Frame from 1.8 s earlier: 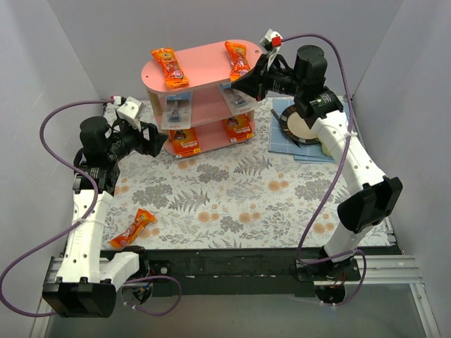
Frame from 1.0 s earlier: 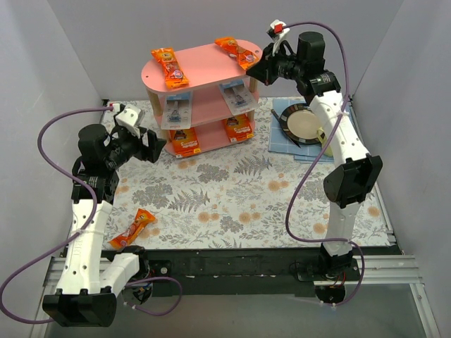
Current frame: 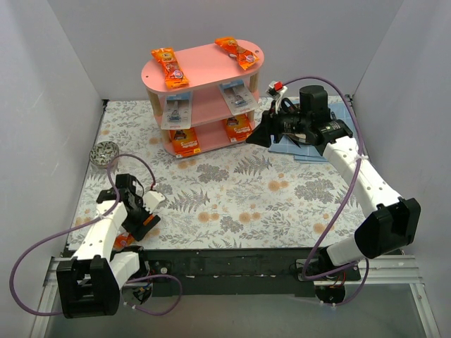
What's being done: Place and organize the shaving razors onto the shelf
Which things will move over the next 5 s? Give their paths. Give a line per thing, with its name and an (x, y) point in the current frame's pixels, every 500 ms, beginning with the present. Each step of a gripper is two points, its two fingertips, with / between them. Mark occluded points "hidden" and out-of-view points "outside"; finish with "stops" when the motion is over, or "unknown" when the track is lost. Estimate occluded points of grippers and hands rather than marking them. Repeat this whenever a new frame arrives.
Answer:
orange razor pack: (134, 228) (134, 228) (134, 228) (140, 226) (152, 205) (158, 197) (161, 198) (161, 198) (160, 197) (160, 195) (172, 185)
robot's left gripper: (128, 224)/(141, 238) (142, 200)/(145, 202) (139, 197)/(151, 204) (141, 225)/(146, 228) (155, 195)/(156, 195) (151, 198)/(156, 189) (147, 190)/(153, 180) (150, 196)/(156, 185) (149, 196)/(155, 185) (149, 195)/(155, 185) (139, 180)/(146, 171)
robot's right gripper: (246, 139)/(252, 132) (246, 139)/(252, 132) (250, 144)/(257, 136) (250, 146)/(257, 138) (251, 145)/(259, 137) (225, 169)/(234, 159) (199, 192)/(209, 183) (175, 196)/(185, 186) (168, 205)/(176, 195) (173, 204)/(178, 198) (181, 199)/(181, 199)

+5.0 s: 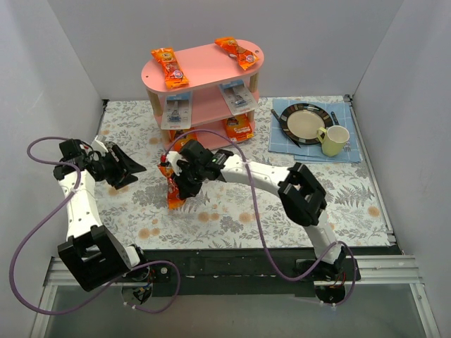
orange razor pack: (173, 184) (182, 162) (204, 82) (205, 61) (212, 47) (207, 53) (197, 63) (196, 61) stops
robot's left gripper: (138, 178)/(145, 168) (132, 165)/(140, 157) (132, 161)/(139, 153) (137, 173)/(145, 166) (140, 178)/(147, 170) (141, 179)/(148, 171) (141, 179)/(148, 171) (141, 179)/(148, 171) (137, 159)/(143, 152) (126, 100)/(132, 97) (134, 120)/(139, 116)
robot's right gripper: (181, 198)/(181, 198) (194, 183)/(194, 183) (210, 104)/(210, 104) (211, 80)/(211, 80) (215, 67)/(215, 67) (213, 72)/(213, 72) (211, 73)/(213, 68) (211, 71)/(213, 65) (212, 53)/(218, 45) (207, 54)/(216, 42) (191, 69)/(202, 56)

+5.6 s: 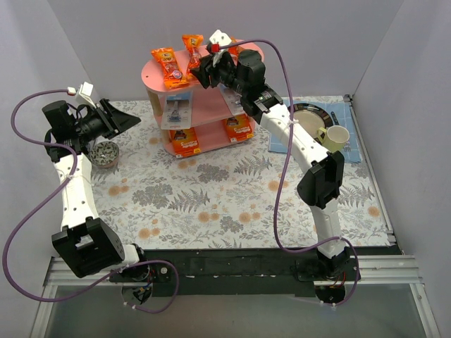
orange razor pack: (195, 57) (197, 54) (201, 54) (199, 57) (195, 57) (196, 57) (196, 57) (196, 57) (199, 58) (202, 58) (204, 58)
robot's left gripper: (134, 122)/(140, 118) (134, 124)/(140, 121) (135, 127)/(141, 123) (135, 128)/(141, 124) (135, 125)/(141, 122) (121, 73)/(124, 72) (154, 37)/(155, 37) (186, 46)/(187, 46) (195, 54)/(196, 54) (200, 55)/(202, 56) (192, 61)/(193, 61)
robot's right gripper: (191, 69)/(200, 60) (201, 69)/(205, 64) (206, 74)/(210, 69) (210, 74)/(214, 70) (209, 70)/(215, 63) (211, 45)/(222, 34) (212, 46)/(224, 36) (214, 47)/(226, 38) (216, 52)/(228, 43) (219, 52)/(230, 43) (220, 52)/(232, 43)

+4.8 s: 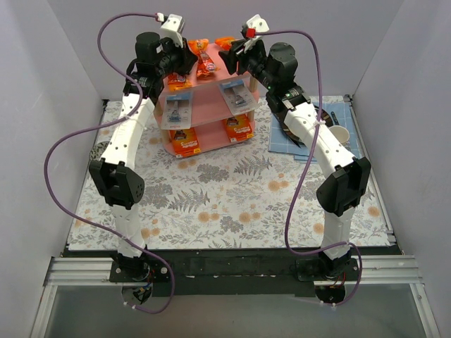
orange razor pack: (173, 69) (167, 71) (162, 71) (160, 72) (159, 72) (159, 72) (160, 72) (167, 71) stops
robot's left gripper: (197, 57)/(198, 57) (189, 59)/(191, 60) (181, 54)/(182, 54) (169, 28)/(170, 29) (125, 53)/(126, 53) (137, 65)/(138, 65) (149, 73)/(150, 73) (159, 76)/(160, 76) (155, 74)/(157, 74) (154, 68)/(156, 68) (137, 70)/(151, 68)
robot's right gripper: (219, 52)/(231, 43) (220, 52)/(231, 43) (219, 52)/(231, 43) (222, 50)/(234, 42) (260, 40)/(274, 34) (260, 39)/(274, 33) (263, 38)/(277, 32) (264, 39)/(278, 33) (264, 39)/(278, 33) (264, 40)/(278, 34) (267, 53)/(284, 46)

